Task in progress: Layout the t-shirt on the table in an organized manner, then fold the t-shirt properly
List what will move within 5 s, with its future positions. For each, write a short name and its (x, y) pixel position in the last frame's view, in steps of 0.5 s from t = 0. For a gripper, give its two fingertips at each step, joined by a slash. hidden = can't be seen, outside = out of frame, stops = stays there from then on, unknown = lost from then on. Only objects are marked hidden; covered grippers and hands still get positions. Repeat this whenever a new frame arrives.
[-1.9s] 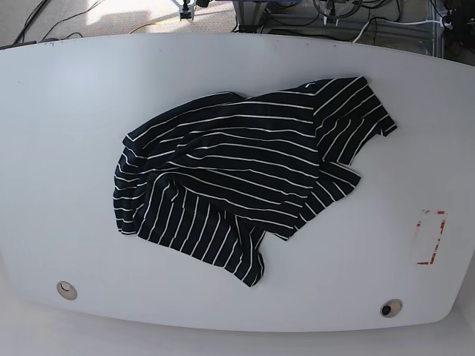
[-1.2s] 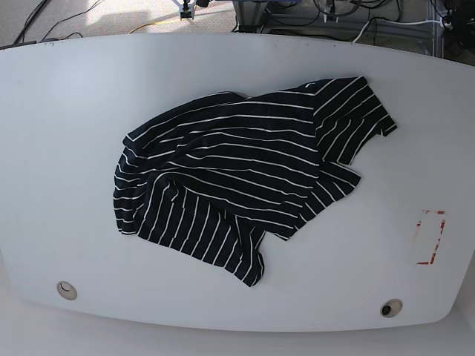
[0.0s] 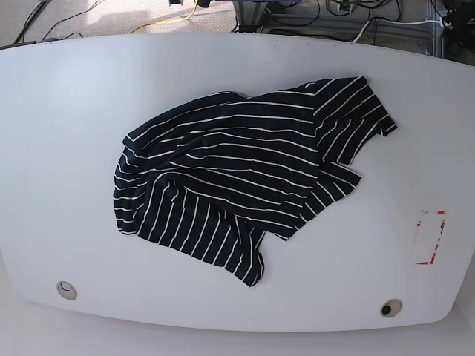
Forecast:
robot's left gripper: outside outside outside outside outside outside outside (359, 9)/(357, 8) (359, 23)/(356, 22) (360, 48)/(357, 47) (365, 87)/(360, 84)
robot's right gripper: outside outside outside outside outside outside outside (141, 4)/(134, 5) (142, 19)/(134, 20) (138, 45)/(131, 46) (134, 88)/(126, 89)

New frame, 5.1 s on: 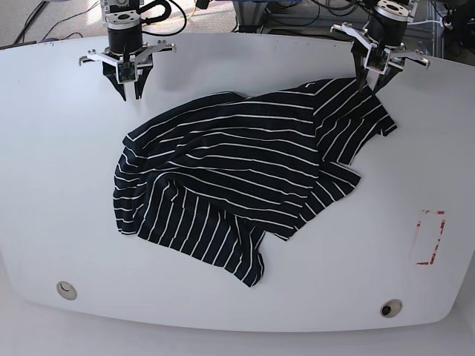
robot's left gripper: (370, 96)/(361, 93) (390, 125)/(371, 119) (393, 144)/(372, 139) (375, 147)/(355, 143) (330, 166)/(310, 160) (328, 190)/(310, 182) (335, 204)/(312, 194) (324, 164)/(300, 155) (322, 161)/(299, 152) (320, 157)/(298, 148) (324, 156)/(301, 147)
robot's right gripper: (135, 96)/(124, 97) (136, 119)/(119, 121) (147, 133)/(126, 136) (151, 142)/(129, 146) (157, 161)/(137, 165) (181, 148)/(162, 155) (184, 139)/(165, 146) (153, 122)/(134, 127) (160, 123)/(140, 129) (168, 122)/(149, 128) (169, 122)/(150, 128)

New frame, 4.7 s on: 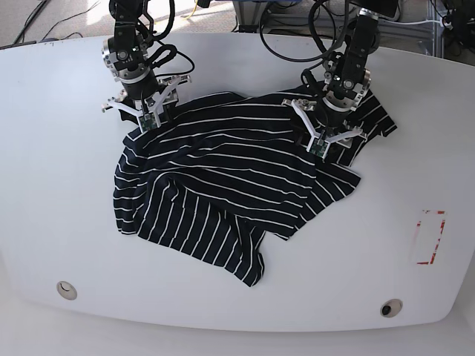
navy white-striped t-shirt: (242, 168) (246, 166) (249, 164) (252, 162) (253, 162) (253, 162) (253, 162) (253, 162) (255, 167) (258, 177) (261, 182)
robot's left gripper: (322, 158)/(300, 149) (329, 149)/(306, 140) (325, 146)/(310, 140) (325, 150)/(316, 147) (338, 171)/(315, 161) (360, 175)/(334, 166) (342, 157)/(323, 149) (316, 153)/(297, 144) (313, 168)/(298, 160) (317, 175)/(315, 175) (341, 207)/(339, 206)
robot's right gripper: (168, 122)/(149, 127) (169, 125)/(149, 130) (162, 125)/(150, 129) (149, 123)/(140, 125) (129, 120)/(122, 122) (106, 119)/(102, 119) (117, 119)/(113, 120) (121, 120)/(117, 120) (120, 120)/(116, 120) (121, 120)/(117, 121) (122, 127)/(118, 128)

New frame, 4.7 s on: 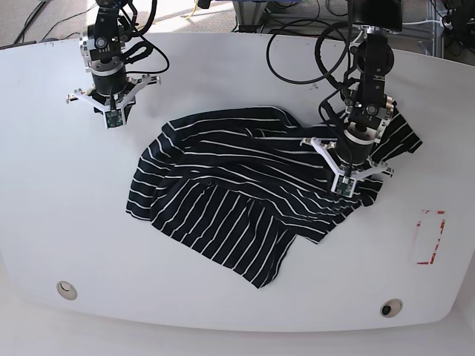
navy white-striped t-shirt: (260, 180) (262, 184) (265, 187) (267, 190) stops
robot's left gripper: (335, 198)/(333, 198) (332, 202)/(330, 202) (328, 190)/(313, 185) (327, 197)/(324, 196) (332, 200)/(328, 198) (349, 185)/(342, 183) (353, 188)/(346, 185) (359, 191)/(351, 189) stops
robot's right gripper: (121, 124)/(117, 124) (123, 129)/(119, 130) (123, 128)/(119, 128) (123, 129)/(120, 129) (123, 129)/(120, 129) (135, 124)/(131, 125) (134, 125)/(130, 126) (149, 134)/(145, 134) (171, 156)/(152, 160) (175, 181)/(157, 182) (172, 178)/(155, 176)

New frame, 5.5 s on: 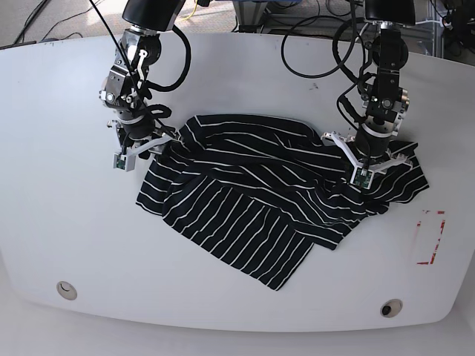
robot's left gripper: (359, 191)/(352, 189) (359, 192)/(352, 189) (359, 192)/(352, 189) (359, 192)/(352, 189) (359, 192)/(352, 189) (361, 192)/(353, 189) (426, 195)/(391, 194) (445, 166)/(416, 172) (441, 152)/(416, 158) (432, 152)/(407, 157) (425, 156)/(401, 161)
robot's right gripper: (165, 163)/(150, 159) (169, 163)/(155, 158) (170, 163)/(156, 158) (172, 163)/(158, 159) (187, 163)/(173, 160) (179, 160)/(178, 160) stops

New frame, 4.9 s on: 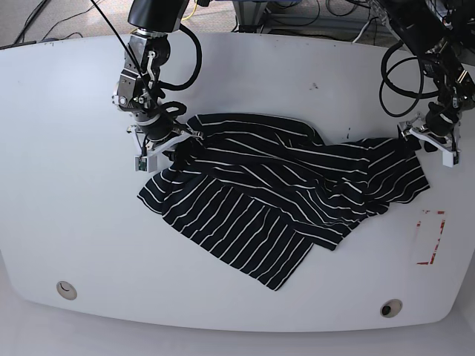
navy white-striped t-shirt: (269, 191) (269, 191) (267, 191) (264, 194) (261, 207) (269, 241) (280, 282) (297, 299) (275, 309) (253, 318) (257, 317)
robot's left gripper: (428, 155)/(403, 160) (401, 160)/(394, 160) (396, 159)/(396, 159) (396, 185)/(395, 185) (405, 230)/(404, 230) (432, 300)/(431, 299) outside outside outside outside outside
robot's right gripper: (180, 160)/(179, 160) (180, 160)/(179, 160) (179, 160)/(178, 160) (165, 181)/(165, 181) (136, 210)/(135, 210) (85, 275)/(84, 275) (58, 335)/(57, 335) outside outside outside outside

